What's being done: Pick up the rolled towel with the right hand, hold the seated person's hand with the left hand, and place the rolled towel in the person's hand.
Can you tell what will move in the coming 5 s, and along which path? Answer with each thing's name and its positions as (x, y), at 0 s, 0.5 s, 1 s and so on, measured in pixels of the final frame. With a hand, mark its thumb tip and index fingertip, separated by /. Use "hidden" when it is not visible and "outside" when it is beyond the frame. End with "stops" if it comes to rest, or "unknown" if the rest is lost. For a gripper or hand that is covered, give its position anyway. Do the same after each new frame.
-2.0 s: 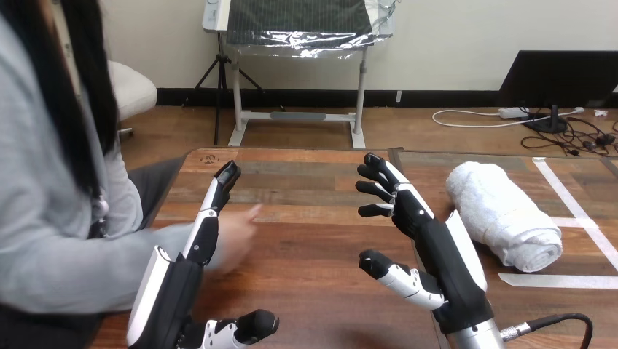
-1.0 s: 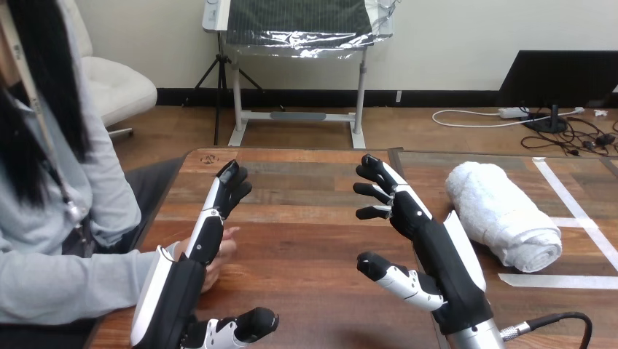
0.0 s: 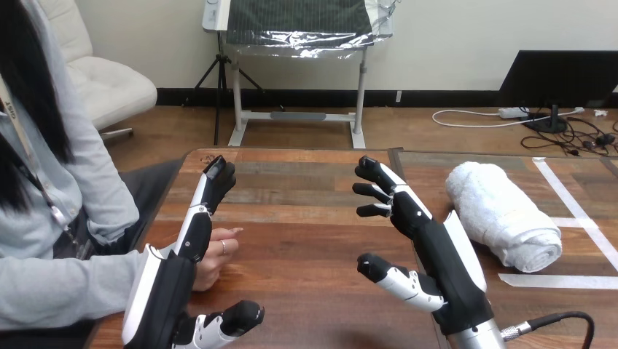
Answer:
left robot hand: (261, 310)/(221, 157) (262, 310)/(223, 158) (263, 310)/(225, 158) (266, 309)/(226, 158) (267, 309)/(226, 157) (268, 309)/(226, 156) (268, 311)/(224, 155) (267, 311)/(221, 156) (267, 314)/(219, 157) (267, 319)/(218, 159) (268, 329)/(216, 163)
right robot hand: (360, 261)/(361, 161) (367, 248)/(370, 149) (374, 234)/(379, 137) (383, 209)/(399, 118) (407, 168)/(440, 79) (428, 139)/(480, 56) (444, 134)/(507, 63) (459, 147)/(525, 95) (468, 167)/(536, 128) (473, 190)/(541, 160) (473, 208)/(540, 180)

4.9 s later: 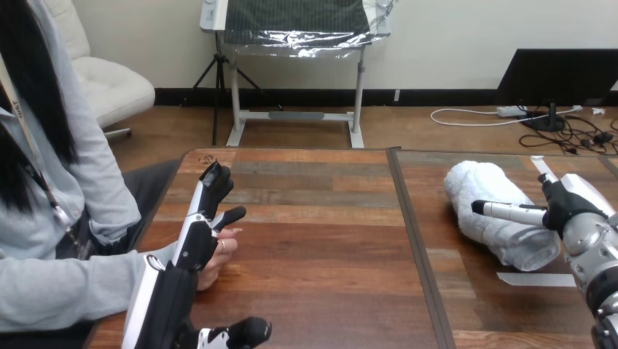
rolled white towel: (503, 216) (503, 216) (503, 216) (503, 216) (498, 218) (491, 221) (488, 220) (485, 220) (476, 203) (461, 186) (444, 180)
left robot hand: (268, 327)/(216, 162) (267, 339)/(213, 168) (263, 343)/(211, 168) (259, 347)/(209, 169) (256, 348)/(210, 168) (255, 348)/(213, 166) (258, 348)/(218, 167) (261, 348)/(223, 168) (276, 343)/(236, 176) (289, 337)/(242, 185) (291, 339)/(245, 203)
right robot hand: (473, 206)/(541, 177) (471, 215)/(539, 189) (473, 224)/(538, 197) (475, 233)/(537, 204) (478, 243)/(535, 209) (482, 254)/(531, 211) (478, 253)/(529, 210) (474, 252)/(526, 209) (465, 240)/(519, 199) (447, 225)/(500, 183) (431, 221)/(483, 178)

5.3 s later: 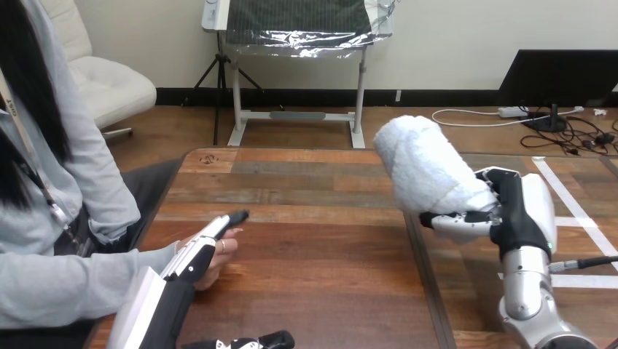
rolled white towel: (435, 176) (424, 174) (409, 174) (402, 175) (395, 177) (391, 183) (390, 186) (389, 185) (390, 182) (395, 178) (398, 175)
left robot hand: (292, 339)/(247, 214) (283, 346)/(248, 222) (258, 347)/(230, 226) (231, 331)/(214, 212) (205, 315)/(198, 198) (187, 286)/(188, 171) (177, 275)/(181, 164) (168, 285)/(179, 187) (160, 297)/(178, 210) (168, 310)/(177, 225) (168, 308)/(178, 225)
right robot hand: (421, 219)/(472, 174) (410, 218)/(462, 173) (397, 219)/(448, 173) (391, 222)/(441, 173) (385, 225)/(435, 174) (381, 230)/(431, 179) (380, 234)/(430, 182) (379, 235)/(430, 183) (379, 234)/(432, 180) (382, 231)/(437, 177) (384, 231)/(441, 175)
person's hand: (242, 229)/(237, 244) (243, 235)/(238, 251) (248, 240)/(242, 254) (251, 241)/(245, 254) (253, 242)/(247, 254) (253, 243)/(247, 256) (256, 245)/(249, 258) (260, 248)/(251, 260) (263, 252)/(254, 261) (266, 258)/(256, 265) (269, 262)/(259, 268)

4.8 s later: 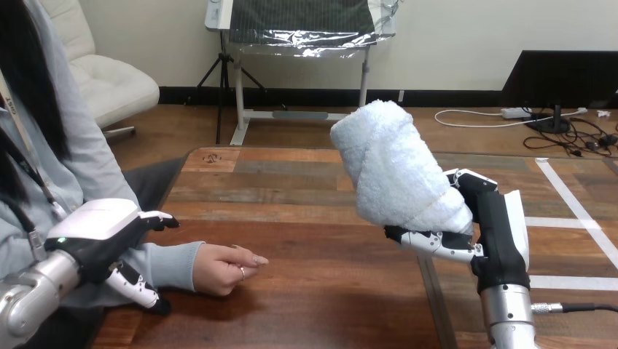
rolled white towel: (399, 175) (397, 175) (393, 174) (396, 174) (397, 174) (392, 174) (384, 178) (380, 182) (373, 190) (368, 195) (366, 198)
left robot hand: (168, 310)/(178, 225) (168, 305)/(179, 226) (168, 299)/(180, 233) (170, 297)/(176, 237) (171, 295)/(174, 238) (174, 293)/(174, 238) (174, 293)/(173, 238) (176, 293)/(174, 237) (181, 292)/(181, 233) (195, 281)/(195, 219) (214, 262)/(214, 198)
right robot hand: (385, 230)/(441, 175) (382, 232)/(440, 175) (380, 233)/(437, 174) (383, 233)/(441, 174) (383, 233)/(442, 174) (378, 235)/(437, 176) (372, 238)/(429, 178) (369, 241)/(425, 180) (363, 247)/(417, 187) (358, 252)/(410, 192) (354, 255)/(405, 195)
person's hand: (268, 261)/(258, 268) (270, 262)/(260, 269) (272, 265)/(262, 272) (277, 265)/(266, 273) (280, 264)/(267, 272) (280, 262)/(267, 269) (279, 257)/(268, 266) (281, 247)/(277, 263) (283, 236)/(300, 264) (290, 215)/(319, 239) (301, 187)/(337, 198)

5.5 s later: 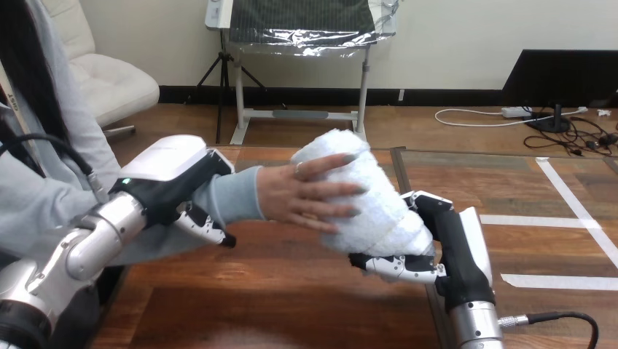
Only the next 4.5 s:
rolled white towel: (363, 201) (367, 199) (364, 198) (360, 197) (359, 196) (360, 196) (354, 196) (348, 196) (340, 194) (329, 188)
left robot hand: (234, 243)/(233, 177) (243, 240)/(243, 174) (245, 240)/(244, 173) (246, 239)/(245, 172) (248, 237)/(247, 170) (251, 234)/(250, 168) (261, 230)/(262, 153) (270, 226)/(273, 139) (275, 228)/(275, 132) (271, 238)/(263, 136)
right robot hand: (350, 258)/(400, 198) (351, 255)/(403, 197) (345, 255)/(398, 197) (339, 255)/(393, 198) (338, 254)/(393, 198) (339, 254)/(393, 198) (331, 264)/(387, 203) (323, 274)/(380, 208) (320, 278)/(374, 209) (325, 275)/(368, 204)
person's hand: (311, 160)/(354, 157) (317, 154)/(367, 149) (314, 152)/(363, 142) (311, 149)/(358, 135) (311, 148)/(360, 134) (313, 147)/(362, 134) (315, 145)/(367, 138) (317, 143)/(372, 142) (314, 141)/(370, 144) (301, 139)/(357, 142)

